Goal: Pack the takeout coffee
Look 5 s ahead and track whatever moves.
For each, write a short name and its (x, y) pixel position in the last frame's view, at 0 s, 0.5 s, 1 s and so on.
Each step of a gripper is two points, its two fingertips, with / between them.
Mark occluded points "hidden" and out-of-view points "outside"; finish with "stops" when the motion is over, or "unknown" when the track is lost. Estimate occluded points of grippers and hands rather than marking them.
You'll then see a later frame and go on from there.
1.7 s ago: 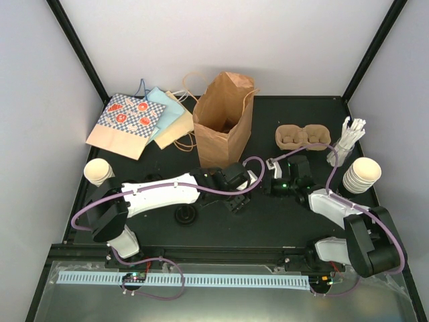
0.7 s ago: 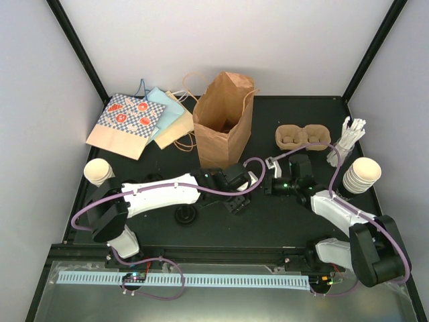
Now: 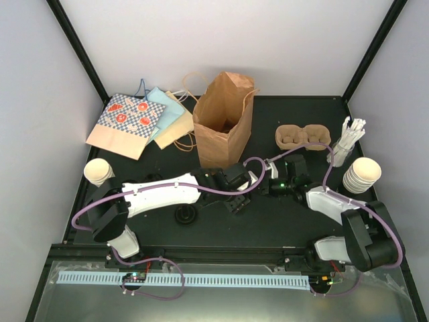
robot's left gripper: (232, 191)/(244, 207) (231, 192)/(243, 207) (229, 194)/(241, 208) (229, 193)/(244, 206) (226, 197)/(242, 211) (225, 198)/(241, 212) (225, 199)/(240, 213) (225, 200)/(240, 214) (225, 201)/(240, 214) (226, 199)/(242, 211) (228, 192)/(243, 204)
robot's right gripper: (245, 187)/(248, 188) (242, 189)/(244, 189) (240, 188)/(242, 189) (247, 186)/(251, 186) (250, 194)/(257, 194) (245, 204)/(251, 204) (244, 211)/(248, 211) (244, 208)/(248, 208) (244, 208)/(247, 209) (246, 201)/(257, 201) (242, 192)/(255, 192)

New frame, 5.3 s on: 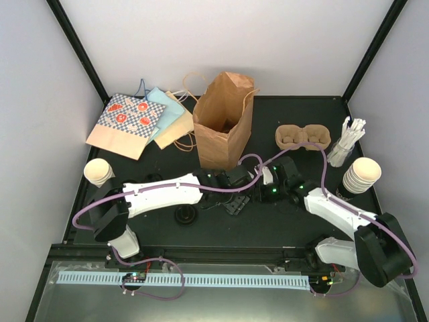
black lidded cup with white lettering: (234, 202) (234, 202) (234, 202) (234, 202) (233, 202) (231, 201) (232, 200) (235, 193) (237, 184) hidden hidden
robot's left gripper: (228, 192)/(243, 205) (225, 190)/(242, 204) (219, 180)/(241, 196) (192, 202)/(209, 208) (200, 205)/(210, 206) (206, 205)/(216, 206) (209, 205)/(218, 205) (195, 191)/(203, 191) (181, 181)/(191, 181) (183, 156)/(194, 156) (182, 130)/(198, 131)
robot's right gripper: (239, 196)/(247, 196) (239, 196)/(244, 196) (242, 197)/(249, 197) (232, 197)/(246, 189) (222, 205)/(242, 192) (224, 206)/(242, 194) (224, 205)/(241, 194) (232, 188)/(249, 181) (240, 178)/(256, 175) (278, 156)/(299, 153) (284, 146)/(306, 143)

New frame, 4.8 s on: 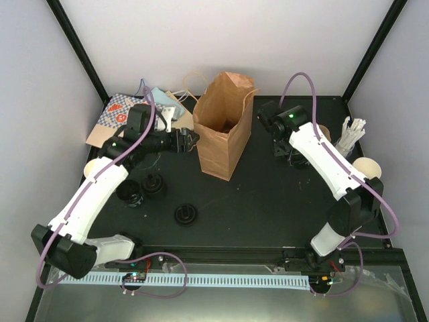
brown paper bag: (223, 125) (223, 125) (222, 125) (233, 137) (234, 152) (233, 164) (240, 191) (234, 195) (231, 196) stops
black lidded cup with white lettering: hidden hidden (298, 113) (296, 103) (268, 133) (248, 179) (236, 204) (232, 205) (234, 198) (238, 196) (239, 195)
black lidded coffee cup: hidden hidden hidden (214, 160) (215, 168) (216, 175) (215, 185) (212, 189) (210, 190) (210, 190) hidden
brown pulp cup carrier: hidden hidden hidden (224, 153) (226, 162) (230, 171) (233, 179) (230, 184) hidden hidden hidden
robot's left gripper: (184, 136)/(198, 137) (182, 111)/(202, 113) (196, 105)/(201, 106) (210, 116)/(211, 117) (216, 133)/(217, 134) (218, 132)/(219, 133) (226, 163)/(226, 164) (216, 170)/(216, 170) (216, 176)/(216, 176) (217, 180)/(217, 180) (218, 182)/(218, 182)
robot's right gripper: (286, 152)/(306, 148) (289, 135)/(312, 133) (292, 123)/(317, 119) (295, 114)/(320, 104) (267, 139)/(286, 124) (247, 190)/(261, 174) (237, 214)/(249, 194) (230, 225)/(234, 204) (238, 215)/(240, 196) (240, 208)/(241, 189) (239, 202)/(239, 184)

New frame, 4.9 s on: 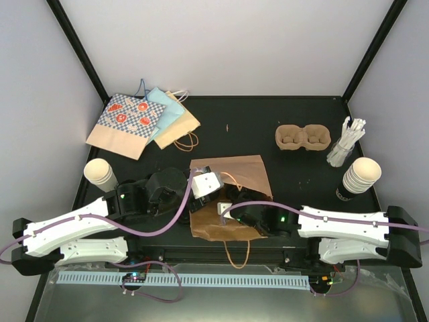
brown paper bag: (231, 199) (233, 199) (233, 197) (231, 195) (232, 194) (238, 197) (240, 195) (238, 190) (231, 175) (224, 163) (222, 161)
black lidded coffee cup: hidden hidden hidden hidden hidden (211, 197) (212, 199) (212, 197) (211, 185) (209, 175) hidden
robot's left gripper: (218, 182)/(218, 182) (218, 183)/(218, 183) (219, 184)/(219, 185) (220, 187)/(220, 187) (219, 186)/(219, 187) (220, 181)/(220, 182) (220, 175)/(221, 175) (219, 160)/(219, 160) (214, 144)/(215, 144) (211, 131)/(215, 134) (192, 112)/(212, 123)
robot's right gripper: (239, 203)/(239, 184) (239, 200)/(239, 181) (235, 194)/(236, 176) (231, 189)/(234, 171) (232, 188)/(235, 170) (236, 191)/(239, 172) (239, 200)/(241, 181) (236, 198)/(239, 179) (230, 188)/(234, 170) (224, 181)/(228, 164) (222, 178)/(226, 162)

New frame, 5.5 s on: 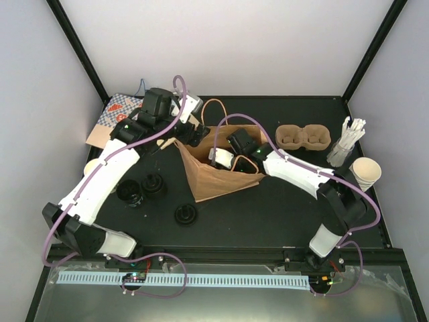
brown paper bag: (221, 162) (221, 160) (221, 160) (223, 158) (225, 159) (225, 158) (229, 149) (231, 143) stops
robot's left gripper: (189, 118)/(209, 131) (192, 122)/(207, 132) (192, 122)/(206, 132) (197, 123)/(204, 128) (203, 127)/(203, 127) (204, 130)/(204, 130) (208, 122)/(208, 122) (205, 108)/(219, 117) (170, 116)/(195, 129) (145, 160)/(172, 164) (152, 174)/(177, 175)
robot's right gripper: (222, 179)/(226, 162) (219, 177)/(223, 160) (218, 178)/(223, 161) (225, 178)/(230, 160) (223, 171)/(230, 145) (216, 142)/(233, 118) (243, 113)/(272, 96) (276, 121)/(308, 111) (284, 134)/(316, 130) (283, 153)/(312, 148) (284, 153)/(315, 150)

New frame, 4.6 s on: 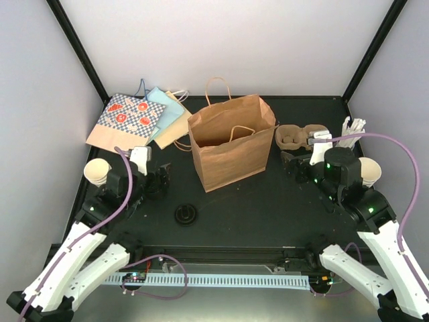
robot's left gripper: (145, 163)/(171, 165) (154, 177)/(178, 177) (157, 166)/(182, 169) (162, 171)/(185, 177) (163, 173)/(186, 180) stops
robot's right gripper: (282, 153)/(312, 148) (285, 153)/(315, 151) (282, 150)/(313, 148) (318, 133)/(341, 138) (337, 127)/(352, 134) (343, 132)/(354, 138) (343, 133)/(351, 138) (350, 129)/(357, 134) (353, 128)/(356, 130) (357, 125)/(357, 125) (369, 111)/(369, 111)

